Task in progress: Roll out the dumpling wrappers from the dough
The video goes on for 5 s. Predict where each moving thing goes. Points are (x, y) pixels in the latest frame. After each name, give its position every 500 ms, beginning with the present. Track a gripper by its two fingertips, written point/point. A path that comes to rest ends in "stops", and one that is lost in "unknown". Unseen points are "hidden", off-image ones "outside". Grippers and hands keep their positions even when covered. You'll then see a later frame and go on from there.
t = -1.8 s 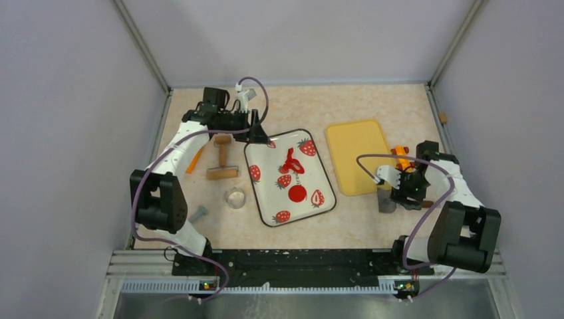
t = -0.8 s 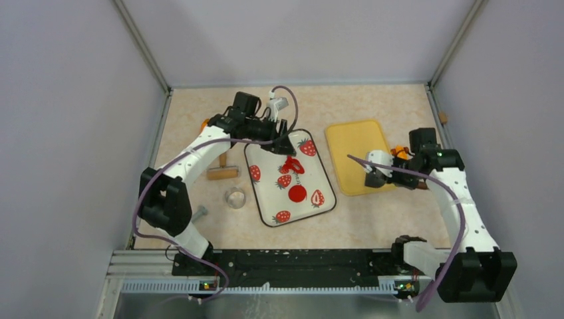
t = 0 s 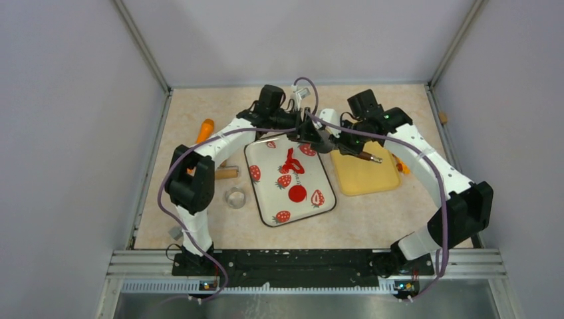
metal scraper with wooden handle: (345, 150) (334, 146) (319, 134) (319, 134) (319, 134) (322, 137) (330, 151) (338, 173) (339, 179) (334, 183) (328, 185)
robot's left gripper: (317, 142)/(323, 142) (316, 143)/(316, 143) (300, 132)/(300, 132) (301, 133)/(301, 133) (301, 132)/(301, 132) (301, 132)/(301, 132) (275, 140)/(285, 136) (241, 174)/(249, 172) (247, 177)/(254, 175) (255, 174)/(255, 174) (257, 173)/(257, 173)
robot's right gripper: (343, 151)/(344, 147) (337, 154)/(344, 140) (340, 133)/(352, 135) (336, 129)/(341, 133) (332, 131)/(338, 135) (334, 134)/(336, 134) (349, 146)/(351, 147) (353, 168)/(356, 167) (353, 171)/(356, 171) (348, 174)/(351, 174) (341, 177)/(345, 176)

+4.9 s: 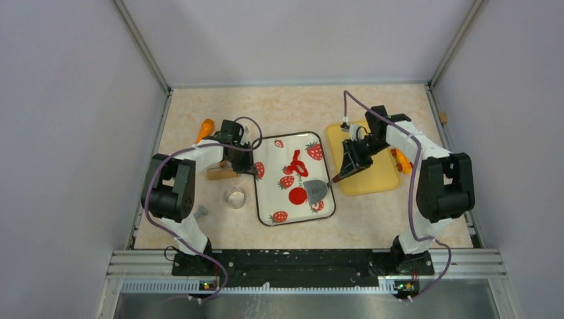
metal scraper with wooden handle: (328, 185) (325, 185) (319, 185) (317, 186) (314, 188) (316, 187) (316, 187) (311, 189) (314, 181) (366, 139) (373, 128)
round red dough wrapper: (298, 196) (297, 196) (296, 197) (294, 199) (292, 200) (293, 201) (292, 201) (291, 201) (294, 190) (341, 141) (348, 128)
robot's left gripper: (256, 173)/(256, 173) (257, 172)/(257, 172) (257, 171)/(257, 171) (259, 170)/(259, 170) (259, 170)/(259, 170) (259, 169)/(259, 169) (259, 169)/(259, 169) (259, 169)/(259, 169) (255, 155)/(261, 155) (255, 146)/(264, 146) (254, 149)/(263, 149)
robot's right gripper: (342, 177)/(345, 176) (339, 177)/(343, 177) (333, 175)/(336, 175) (331, 176)/(333, 175) (327, 178)/(329, 177) (333, 176)/(335, 175) (330, 177)/(333, 176) (325, 177)/(327, 176) (330, 171)/(332, 171) (380, 137)/(383, 138) (387, 125)/(391, 126)

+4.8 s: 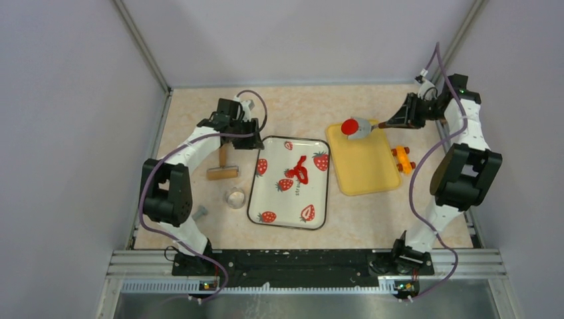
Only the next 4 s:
metal scraper with wooden handle: (375, 127) (369, 130) (364, 135) (368, 126) (381, 123) (372, 174) (366, 203) (369, 210) (371, 211)
round red dough wrapper: (349, 127) (345, 130) (341, 138) stops
robot's left gripper: (254, 147)/(263, 147) (252, 151)/(262, 151) (249, 154)/(260, 154) (244, 155)/(255, 154) (242, 150)/(253, 149) (234, 149)/(246, 151) (233, 149)/(245, 152) (228, 152)/(239, 155) (221, 167)/(234, 168)
robot's right gripper: (388, 125)/(392, 126) (381, 127)/(384, 128) (375, 129)/(379, 130) (375, 119)/(380, 119) (394, 104)/(399, 104) (385, 173)/(387, 170) (379, 200)/(381, 198) (384, 197)/(393, 189) (393, 176)/(409, 168)

